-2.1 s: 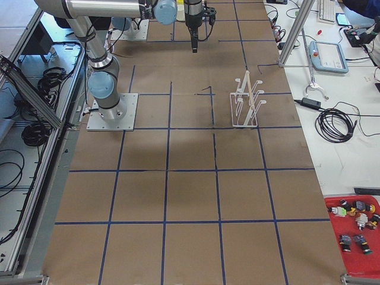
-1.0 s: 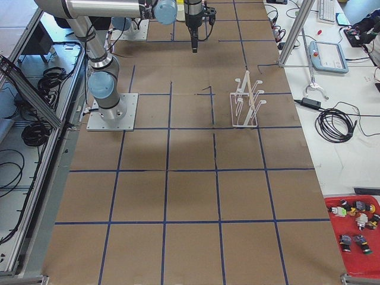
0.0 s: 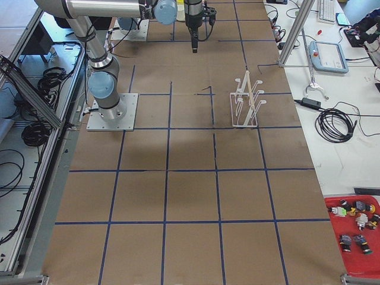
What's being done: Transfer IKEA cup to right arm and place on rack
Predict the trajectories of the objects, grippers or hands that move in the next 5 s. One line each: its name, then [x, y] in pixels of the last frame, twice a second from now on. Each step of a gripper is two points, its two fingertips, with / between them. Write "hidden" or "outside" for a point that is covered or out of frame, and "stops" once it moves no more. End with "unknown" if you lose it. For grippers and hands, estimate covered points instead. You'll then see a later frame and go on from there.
robot's left gripper: outside outside outside/[198, 1] [201, 2]/[201, 9] [202, 7]/[202, 14] [202, 8]/[202, 15] [202, 11]/[202, 13] [204, 5]/[204, 5] outside outside outside
robot's right gripper: [195, 41]/[195, 52] [195, 41]/[195, 52] [195, 41]/[195, 52] [195, 41]/[195, 52] [195, 41]/[195, 52] [195, 41]/[195, 52] [195, 41]/[195, 52] [196, 39]/[196, 51] [205, 31]/[204, 45] [212, 22]/[209, 38] [219, 15]/[215, 33]

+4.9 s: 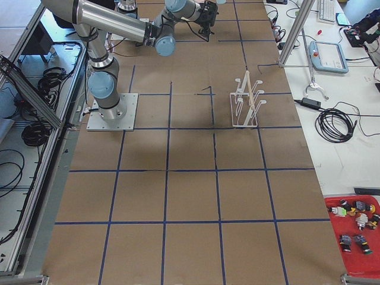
light blue cup: [221, 0] [223, 3] [224, 5] [219, 11] [215, 14] [213, 15] [215, 16] [216, 18] stops
robot's left gripper: outside outside [219, 3]/[219, 3] [213, 10]/[213, 10] [208, 13]/[208, 13] stops
robot's right gripper: [218, 15]/[213, 33] [223, 14]/[218, 32] [223, 14]/[216, 31] [223, 13]/[217, 30] [223, 17]/[215, 32] [221, 18]/[212, 31] [220, 15]/[211, 28] [222, 13]/[213, 26] [224, 12]/[215, 25] [223, 15]/[214, 27] [223, 15]/[214, 28]

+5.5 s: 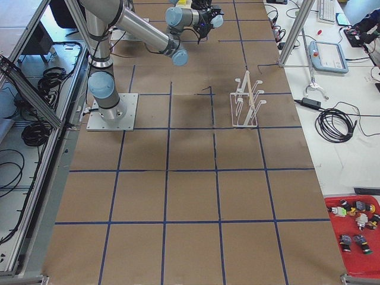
light blue cup: [216, 20] [216, 20] [217, 20] [218, 21] [224, 24] [231, 28] [241, 38] [251, 48] [260, 60] [266, 71] [266, 76]
robot's left gripper: [209, 16]/[209, 16] [209, 16]/[209, 16] [211, 15]/[210, 15] [215, 12]/[207, 14] [220, 3]/[209, 7] outside/[221, 2] outside/[229, 2] outside/[228, 5] outside outside outside
robot's right gripper: [223, 15]/[214, 27] [223, 15]/[216, 25] [222, 15]/[216, 25] [223, 15]/[216, 25] [226, 16]/[219, 26] [241, 24]/[235, 35] [248, 33]/[246, 47] [255, 45]/[257, 57] [266, 54]/[269, 64] [269, 66]/[273, 76] [269, 71]/[272, 81]

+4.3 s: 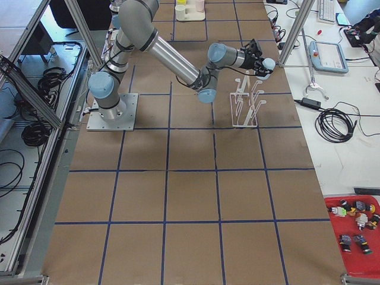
light blue cup: [266, 68] [266, 75] [265, 75] [263, 78] [261, 83] [258, 88] stops
robot's left gripper: outside outside outside outside outside/[180, 3] [181, 2]/[181, 9] [182, 8]/[181, 15] [181, 10]/[181, 16] [182, 11]/[182, 12] outside outside
robot's right gripper: [268, 62]/[272, 71] [269, 70]/[273, 80] [267, 69]/[271, 79] [266, 67]/[269, 77] [265, 69]/[269, 78] [262, 68]/[267, 81] [263, 66]/[268, 79] [264, 49]/[270, 62] [252, 27]/[258, 40] [238, 17]/[239, 35] [229, 12]/[226, 31]

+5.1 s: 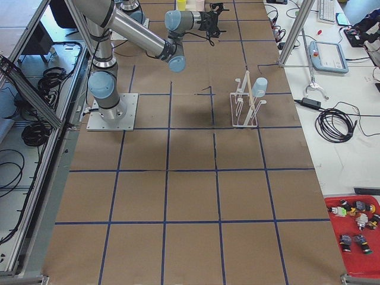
cream white cup: hidden hidden hidden hidden [235, 7] [230, 12] [229, 13] [229, 14] stops
robot's left gripper: outside outside outside outside [230, 7]/[229, 7] [224, 13]/[224, 13] [223, 14]/[222, 14] stops
robot's right gripper: [229, 12]/[226, 30] [228, 10]/[224, 27] [228, 10]/[224, 28] [229, 10]/[224, 28] [229, 11]/[224, 28] [229, 10]/[224, 28] [230, 15]/[224, 31] [231, 21]/[223, 35] [231, 17]/[223, 31] [230, 15]/[222, 28] [232, 14]/[223, 27]

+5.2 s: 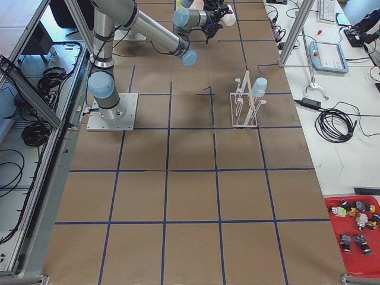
cream white cup: [228, 17] [229, 17] [229, 18] [229, 18] [229, 18] [229, 18] [231, 19] [234, 21] [241, 26] [249, 34] [254, 37]
robot's left gripper: [222, 16]/[222, 16] [222, 16]/[222, 16] [222, 16]/[222, 16] [222, 15]/[222, 16] [222, 15]/[222, 15] [225, 14]/[221, 15] [228, 11]/[216, 14] [230, 4]/[218, 8] outside/[224, 0] outside outside
robot's right gripper: [232, 14]/[223, 26] [235, 13]/[227, 25] [237, 13]/[229, 25] [237, 13]/[228, 25] [236, 14]/[230, 24] [236, 14]/[230, 23] [236, 14]/[230, 23] [238, 14]/[232, 23] [250, 22]/[244, 33] [257, 29]/[254, 42] [262, 38]/[262, 51]

